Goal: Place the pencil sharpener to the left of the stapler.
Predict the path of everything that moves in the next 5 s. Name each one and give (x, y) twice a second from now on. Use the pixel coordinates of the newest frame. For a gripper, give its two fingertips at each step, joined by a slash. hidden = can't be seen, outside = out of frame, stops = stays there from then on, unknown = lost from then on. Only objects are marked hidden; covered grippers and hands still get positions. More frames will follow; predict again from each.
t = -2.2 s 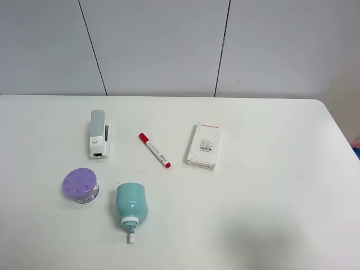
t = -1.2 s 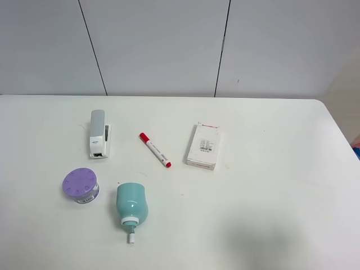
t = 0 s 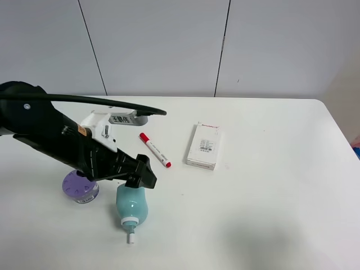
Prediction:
black robot gripper: (154, 184)/(130, 183) (140, 190)/(114, 182) (147, 202)/(114, 193) (157, 206)/(118, 197) (155, 205)/(116, 196) (153, 212)/(115, 201) (153, 214)/(115, 203) (153, 214)/(115, 203) (150, 213)/(118, 204) (149, 211)/(120, 203) (151, 208)/(121, 201)

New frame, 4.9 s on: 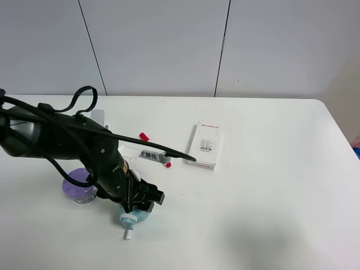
teal pencil sharpener: (134, 206) (137, 198) (134, 177) (92, 131) (54, 115) (61, 121) (60, 123) (64, 130) (67, 134) stops
black robot gripper: (150, 210)/(120, 202) (153, 202)/(123, 194) (151, 180)/(119, 173) (109, 131)/(75, 126) (70, 114)/(36, 113) (76, 121)/(45, 122) (75, 123)/(45, 125) (78, 130)/(49, 131) (81, 134)/(52, 136) stops

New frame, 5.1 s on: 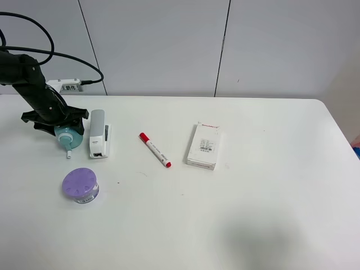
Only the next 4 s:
black robot gripper: (83, 134)/(55, 135) (85, 136)/(54, 137) (83, 123)/(48, 126) (78, 106)/(43, 112) outside outside outside outside outside

